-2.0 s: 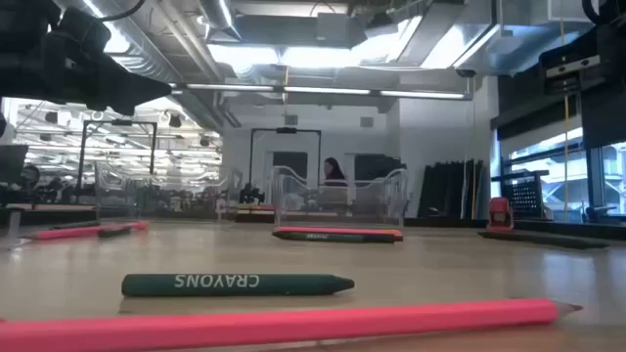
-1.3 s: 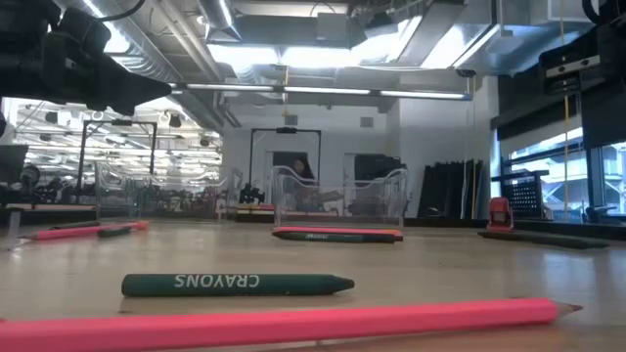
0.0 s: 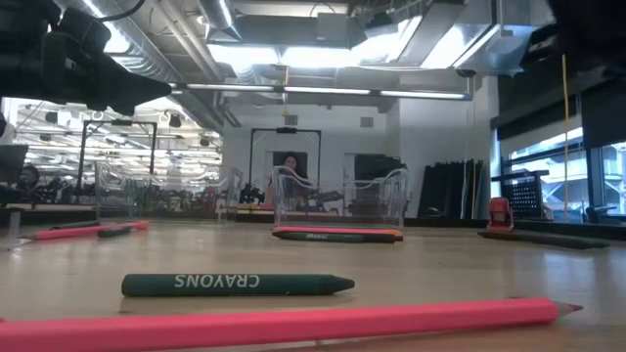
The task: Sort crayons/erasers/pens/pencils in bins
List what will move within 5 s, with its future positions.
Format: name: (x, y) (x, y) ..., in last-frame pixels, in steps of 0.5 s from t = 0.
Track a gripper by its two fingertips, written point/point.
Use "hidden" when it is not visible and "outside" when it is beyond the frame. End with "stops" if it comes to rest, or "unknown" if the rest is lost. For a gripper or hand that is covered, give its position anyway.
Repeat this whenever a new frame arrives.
robot's left gripper: (170, 90)/(170, 90) (164, 39)/(164, 39) (175, 33)/(175, 33) (150, 78)/(150, 78) (157, 89)/(157, 88) (142, 108)/(153, 104) (145, 153)/(155, 153) (127, 202)/(136, 204) (139, 218)/(148, 220) (133, 227)/(143, 229) (136, 230)/(138, 231)

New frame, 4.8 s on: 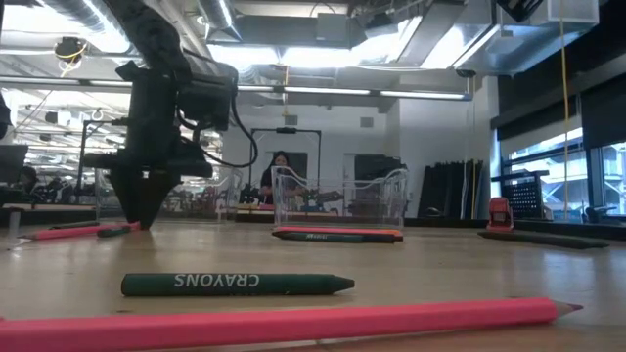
pink pencil with eraser cap: (84, 231) (102, 215) (119, 198) (139, 185) (158, 172) (178, 159) (173, 174) (176, 210) (177, 219) stops
robot's left gripper: (133, 230)/(141, 231) (137, 230)/(138, 231) (180, 197)/(181, 198) (226, 107)/(227, 106) (224, 116)/(224, 116) (220, 157)/(219, 157) (215, 172)/(215, 172) (219, 170)/(219, 172) (238, 97)/(240, 95) (235, 18)/(236, 12) (232, 1)/outside
robot's right gripper: outside outside outside outside outside outside (467, 9)/(466, 11) (467, 9)/(466, 10) outside (432, 39)/(432, 40) (445, 96)/(445, 97)

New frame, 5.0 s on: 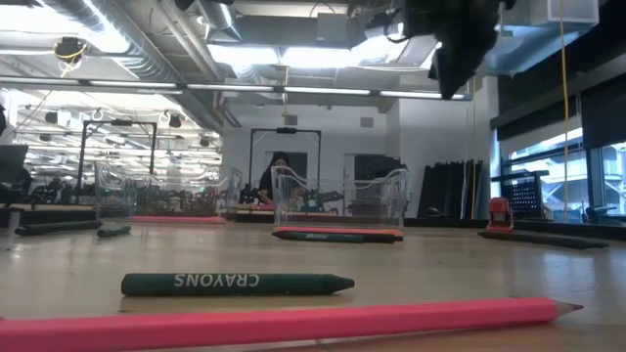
black pen: (337, 237) (337, 237) (337, 237) (337, 237) (337, 237) (337, 237) (337, 237) (337, 237) (335, 236) (321, 214) (309, 182)
robot's left gripper: (232, 1)/outside outside (192, 31)/(189, 25) (192, 32)/(189, 26) (193, 32)/(189, 26) (193, 31)/(190, 25) (193, 31)/(189, 25) (193, 31)/(189, 25) (193, 31)/(189, 25) (193, 31)/(189, 25) (198, 35)/(195, 30)
robot's right gripper: (445, 96)/(445, 97) (396, 123)/(393, 132) (372, 176)/(368, 182) (366, 220)/(362, 221) (362, 223)/(359, 222) (360, 234)/(358, 232) (360, 252)/(358, 250) (360, 253)/(359, 251) (358, 252)/(358, 252) (330, 220)/(331, 220) (318, 159)/(319, 161)

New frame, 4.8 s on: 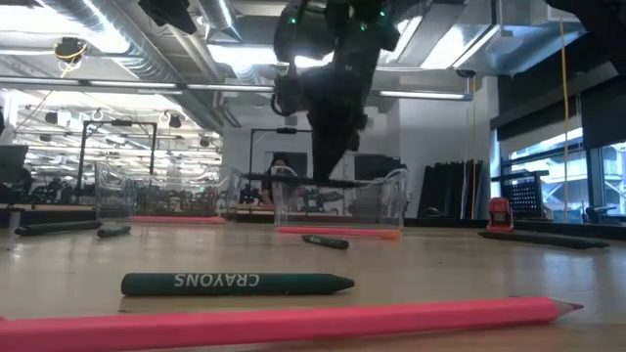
black pen: (303, 181) (316, 184) (330, 186) (336, 195) (334, 214) (333, 221) stops
robot's left gripper: (193, 32)/(190, 26) (200, 37)/(198, 33) (213, 47)/(215, 44) (214, 53)/(217, 51) (214, 54)/(217, 52) (214, 54)/(217, 52) (214, 54)/(217, 52) (218, 51)/(220, 49) (243, 16)/(242, 9) outside outside
robot's right gripper: (316, 184)/(317, 185) (326, 131)/(326, 133) (344, 166)/(345, 167) (353, 198)/(353, 198) (350, 197)/(351, 197) (350, 189)/(353, 189) (372, 122)/(377, 125) (448, 113)/(457, 116) (521, 175)/(534, 175) (558, 229)/(573, 230) (570, 251)/(585, 252)

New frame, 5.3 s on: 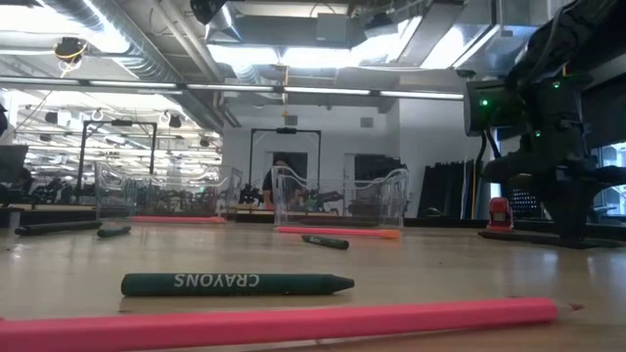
dark green crayon: (569, 242) (547, 181) (524, 120) hidden hidden hidden hidden hidden hidden hidden hidden
robot's left gripper: outside outside outside outside outside outside outside outside outside (159, 72)/(165, 66) (110, 48)/(116, 39)
robot's right gripper: (580, 252)/(583, 252) (553, 226)/(555, 226) (524, 124)/(527, 126) outside outside outside outside outside outside outside outside

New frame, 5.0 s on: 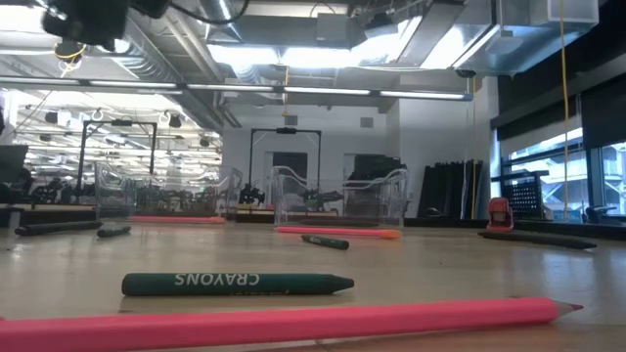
robot's left gripper: (110, 48)/(116, 39) outside outside outside outside outside outside outside outside outside outside

